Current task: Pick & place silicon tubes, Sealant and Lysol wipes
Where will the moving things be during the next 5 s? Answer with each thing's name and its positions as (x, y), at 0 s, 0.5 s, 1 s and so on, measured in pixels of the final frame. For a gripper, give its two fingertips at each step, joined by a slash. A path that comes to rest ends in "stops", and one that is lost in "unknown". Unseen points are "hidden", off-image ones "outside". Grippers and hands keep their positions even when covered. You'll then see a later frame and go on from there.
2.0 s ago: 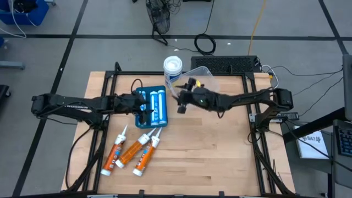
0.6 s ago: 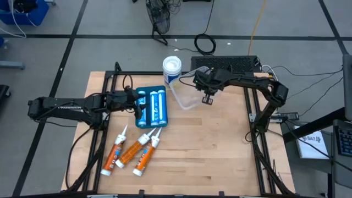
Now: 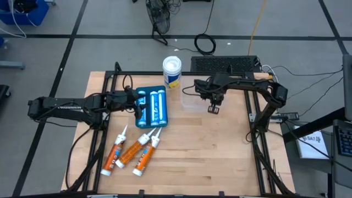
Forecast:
orange sealant tube: (114, 152) (114, 152) (114, 152) (114, 152) (114, 152) (114, 153) (113, 153) (116, 152) (120, 151) (135, 142) (152, 129)
orange sealant tube: (135, 149) (135, 149) (135, 149) (135, 149) (135, 149) (135, 149) (135, 149) (137, 151) (142, 155) (147, 157) (152, 160)
orange sealant tube: (147, 153) (147, 153) (147, 153) (147, 153) (147, 153) (147, 153) (147, 153) (148, 154) (152, 156) (158, 159) (163, 162)
robot's left gripper: (146, 96)/(150, 104) (146, 96)/(150, 104) (144, 102)/(148, 109) (133, 133)/(136, 138) (117, 141)/(123, 145) (113, 144)/(118, 148) (111, 146)/(117, 149) (117, 146)/(125, 152) (120, 143)/(125, 149) (129, 138)/(132, 145) (153, 117)/(156, 125)
robot's right gripper: (218, 102)/(218, 102) (218, 98)/(218, 98) (193, 91)/(193, 91) (185, 106)/(185, 106) (189, 109)/(189, 109) stops

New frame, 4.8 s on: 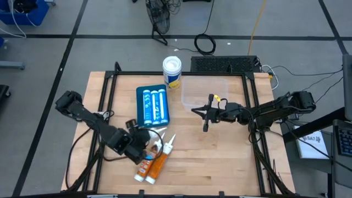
clear plastic container: (205, 92) (205, 92) (205, 93) (205, 94) (205, 94) (205, 95) (206, 95) (205, 91) (205, 85) stops
orange sealant tube: (144, 137) (164, 117) (174, 106) (184, 95) (190, 89) (190, 89) (190, 88) (200, 84) (203, 81) (199, 78) (196, 75)
orange sealant tube: (150, 159) (155, 163) (161, 166) (167, 169) (171, 171) stops
orange sealant tube: (161, 161) (167, 164) (173, 168) (180, 171) (184, 173) stops
robot's left gripper: (144, 130)/(146, 138) (170, 109)/(172, 118) (190, 96)/(189, 105) (196, 85)/(194, 94) (197, 87)/(194, 96) (197, 89)/(193, 98) (197, 84)/(193, 93) (189, 72)/(185, 86) (186, 72)/(183, 84) stops
robot's right gripper: (190, 109)/(190, 109) (190, 110)/(190, 110) (194, 100)/(194, 100) (191, 100)/(194, 93) (191, 96)/(194, 87) (182, 97)/(184, 88) (183, 95)/(185, 88) (196, 90)/(200, 84) (203, 83)/(207, 77) (201, 74)/(205, 68) (196, 75)/(197, 68)

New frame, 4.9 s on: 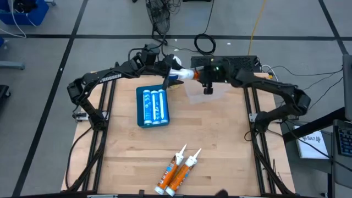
clear plastic container: (207, 86) (207, 86) (209, 87) (213, 87) (211, 88) (210, 91) (206, 94) (205, 96) (206, 98) stops
orange sealant tube: (195, 75) (199, 74) (204, 75) (208, 79) (207, 81) (206, 85) (203, 90) (202, 95) (202, 99) stops
robot's left gripper: (186, 71)/(184, 83) (184, 69)/(184, 81) (182, 67)/(183, 79) (180, 63)/(181, 75) stops
robot's right gripper: (197, 77)/(198, 70) (202, 77)/(203, 71) (208, 79)/(210, 73) (211, 84)/(213, 79) (209, 86)/(214, 76) (208, 90)/(212, 81) (205, 102)/(207, 92) (206, 106)/(207, 96) (203, 115)/(201, 104) (198, 139)/(193, 127) (197, 166)/(192, 153)

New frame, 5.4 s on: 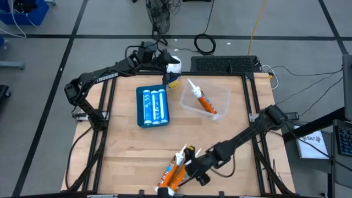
orange sealant tube: (171, 171) (167, 168) (160, 159) (155, 153) (149, 146) (147, 144) (147, 144) (148, 145) (150, 149) (152, 151) (154, 154)
orange sealant tube: (184, 173) (183, 173) (185, 167) (194, 137) (204, 108) (207, 90) (207, 81) (208, 69) (206, 77) (207, 88) (206, 92)
robot's left gripper: (180, 63)/(181, 75) (182, 66)/(183, 78) (184, 68)/(185, 81) (186, 71)/(186, 84) (187, 74)/(187, 87) stops
robot's right gripper: (189, 176)/(184, 164) (189, 175)/(184, 165) (190, 176)/(187, 169) (200, 159)/(200, 151) (208, 110)/(214, 103) (204, 88)/(210, 82) (200, 83)/(204, 76) (203, 78)/(205, 71) (199, 83)/(203, 78) (205, 88)/(210, 83) (201, 94)/(210, 84)

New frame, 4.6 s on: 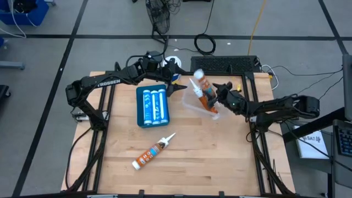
orange sealant tube: (153, 152) (154, 154) (157, 158) (160, 161) (163, 166) (167, 170) (171, 168) (178, 163) (168, 161) (158, 154) (166, 147)
robot's left gripper: (188, 74)/(187, 87) (188, 74)/(187, 87) (187, 76)/(187, 88) (170, 121)/(170, 135) (163, 143)/(167, 157) (152, 175)/(160, 184) (152, 173)/(159, 181) (162, 166)/(166, 173) (158, 160)/(160, 169) (143, 150)/(147, 160) (166, 159)/(167, 168)
robot's right gripper: (204, 90)/(211, 83) (201, 93)/(210, 82) (202, 98)/(210, 85) (202, 97)/(210, 85) (202, 98)/(210, 86) (201, 100)/(209, 87) stops

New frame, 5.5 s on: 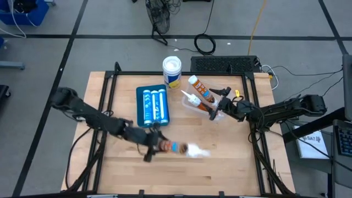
orange sealant tube: (178, 148) (145, 111) (150, 108) (152, 107) (155, 106) (167, 104) (179, 103) (190, 105) (198, 101) (206, 98) (213, 95)
robot's left gripper: (171, 142)/(169, 152) (150, 111)/(150, 121) (151, 107)/(152, 116) (152, 107)/(153, 116) (153, 106)/(153, 115) (163, 104)/(163, 113) (180, 105)/(179, 114) (184, 105)/(183, 114) (183, 101)/(183, 115) (176, 105)/(175, 115) (175, 107)/(175, 116)
robot's right gripper: (201, 102)/(208, 89) (199, 106)/(204, 93) (187, 113)/(189, 98) (172, 115)/(173, 100) (167, 117)/(167, 101) (176, 115)/(176, 98) (182, 113)/(182, 97) (182, 110)/(182, 99) (183, 108)/(183, 99) (192, 90)/(195, 82) (200, 94)/(203, 88)

